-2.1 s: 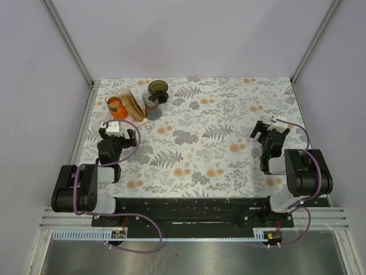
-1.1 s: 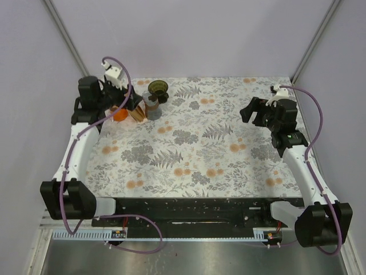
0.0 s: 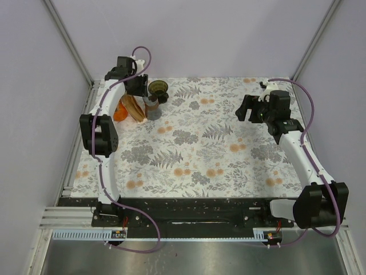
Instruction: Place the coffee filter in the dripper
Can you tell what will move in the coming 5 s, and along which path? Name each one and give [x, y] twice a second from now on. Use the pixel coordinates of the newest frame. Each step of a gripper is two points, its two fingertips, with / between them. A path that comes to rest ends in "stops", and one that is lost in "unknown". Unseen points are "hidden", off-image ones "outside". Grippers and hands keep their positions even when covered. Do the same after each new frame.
glass carafe with brown collar: [152, 107] [156, 108] [171, 120] [184, 133] [190, 139] [193, 138] stops
clear glass dripper: hidden hidden [102, 121] [102, 121] [102, 121] [102, 121] [102, 121] [102, 121] [102, 122] [104, 124] [109, 128]
robot's left gripper: [140, 95]/[147, 96] [149, 98]/[149, 98] [173, 112]/[174, 112] [189, 128]/[189, 128] [196, 129]/[196, 130] [194, 120]/[196, 129] [129, 93]/[141, 100] [95, 117]/[110, 118] [87, 123]/[101, 119] [94, 122]/[96, 122] [96, 130]/[97, 130]
robot's right gripper: [236, 112]/[252, 113] [236, 112]/[252, 113] [235, 113]/[251, 113] [233, 113]/[248, 114] [228, 117]/[242, 120] [225, 119]/[238, 121] [220, 122]/[234, 123] [219, 125]/[233, 125] stops

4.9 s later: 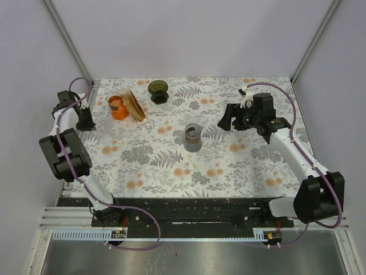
clear glass dripper: [108, 127] [120, 133] [156, 129] [186, 128] [193, 123] stops
robot's left gripper: [94, 129]/[96, 129] [108, 129]/[108, 129] [149, 119]/[149, 119] [177, 119]/[177, 119] [186, 115]/[186, 115] [187, 117]/[187, 117] [183, 109]/[191, 111] [140, 93]/[149, 95] [132, 91]/[135, 91] [131, 91]/[133, 91] [130, 94]/[131, 94]
robot's right gripper: [218, 125]/[232, 123] [210, 123]/[224, 121] [202, 119]/[217, 115] [204, 121]/[220, 117] [204, 121]/[220, 118] [205, 122]/[222, 119] [205, 122]/[222, 119] [210, 119]/[227, 116] [212, 123]/[230, 119] stops

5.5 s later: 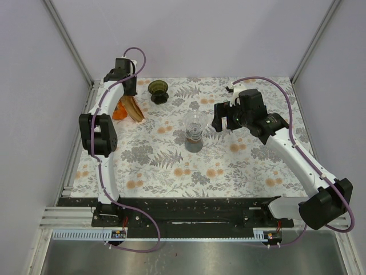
brown paper coffee filter: [134, 104] [134, 104] [134, 104] [134, 104] [134, 104] [134, 104] [134, 104] [133, 103] [135, 97] [142, 100] [141, 104]
robot's left gripper: [131, 94]/[133, 95] [128, 90]/[130, 91] [129, 95]/[131, 95] [131, 97]/[132, 97] [132, 98]/[133, 98] [133, 97]/[133, 97] [130, 95]/[130, 95] [128, 92]/[128, 92] [131, 87]/[131, 87] [139, 94]/[139, 94] [141, 97]/[141, 97]
robot's right gripper: [213, 124]/[231, 119] [213, 124]/[231, 119] [213, 124]/[231, 120] [213, 125]/[231, 120] [213, 125]/[231, 120] [213, 125]/[231, 120] [213, 126]/[231, 121] [215, 126]/[232, 121] [208, 104]/[227, 99] [149, 108]/[165, 96] [138, 112]/[152, 101]

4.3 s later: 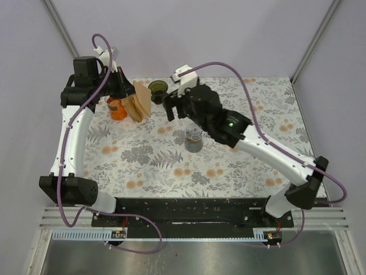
brown paper coffee filter: [142, 98] [141, 103] [141, 104] [146, 106] [165, 106] [188, 109] [197, 114] [195, 118] stops
robot's left gripper: [137, 90]/[137, 90] [140, 96]/[140, 96] [141, 97]/[141, 97] [143, 100]/[143, 100] [142, 103]/[151, 106] [150, 97]/[160, 102] [167, 102]/[178, 105] [176, 109]/[187, 111] [177, 108]/[188, 111] [182, 109]/[190, 111] [181, 110]/[186, 112]
robot's right gripper: [164, 103]/[183, 93] [139, 113]/[153, 102] [143, 109]/[154, 100] [155, 98]/[156, 97] [166, 98]/[166, 98] [197, 104]/[197, 104] [200, 112]/[200, 112] [196, 115]/[196, 115] stops

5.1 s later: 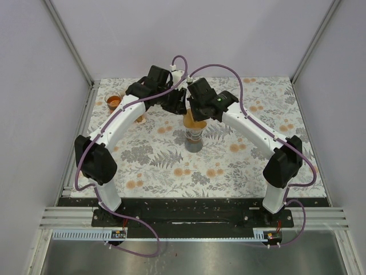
glass carafe with brown collar: [194, 139] [194, 139] [193, 139] [193, 139] [193, 139] [194, 140] [194, 140] [195, 142] [195, 144] stops
clear glass dripper: [195, 124] [195, 124] [194, 124] [194, 124] [194, 125] [195, 126] [194, 127] [195, 127] [196, 129] [197, 131] [195, 132]
brown paper coffee filter: [194, 119] [195, 119] [194, 119] [194, 119] [194, 120] [195, 121] [194, 122] [195, 123] [196, 123] [197, 126] [195, 129]
robot's left gripper: [180, 110]/[186, 112] [182, 111]/[190, 114] [187, 113]/[188, 114] [187, 114]/[188, 114] [188, 114]/[188, 114] [188, 114]/[189, 115] [188, 115]/[188, 116] [188, 117]/[188, 117] [186, 119]/[192, 123] [189, 118]/[195, 122] [189, 123]/[195, 126]
robot's right gripper: [197, 117]/[197, 117] [198, 117]/[198, 117] [198, 119]/[198, 119] [191, 115]/[204, 110] [196, 112]/[205, 102] [191, 115]/[196, 106] [189, 115]/[193, 108] [190, 115]/[192, 111] [191, 115]/[192, 113] [193, 118]/[195, 115] [191, 120]/[192, 117]

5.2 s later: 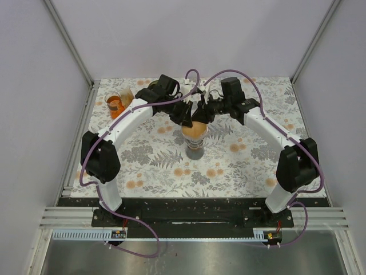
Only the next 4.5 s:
robot's left gripper: [191, 125]/[192, 126] [192, 126]/[193, 126] [191, 125]/[194, 127] [193, 124]/[197, 126] [197, 125]/[197, 125] [194, 123]/[197, 126] [194, 119]/[199, 124] [198, 122]/[199, 123] [199, 122]/[199, 122] [196, 120]/[200, 124]
robot's right gripper: [191, 120]/[192, 116] [192, 119]/[198, 107] [199, 121]/[211, 112] [199, 124]/[210, 119] [197, 126]/[207, 121] [198, 127]/[209, 122] stops

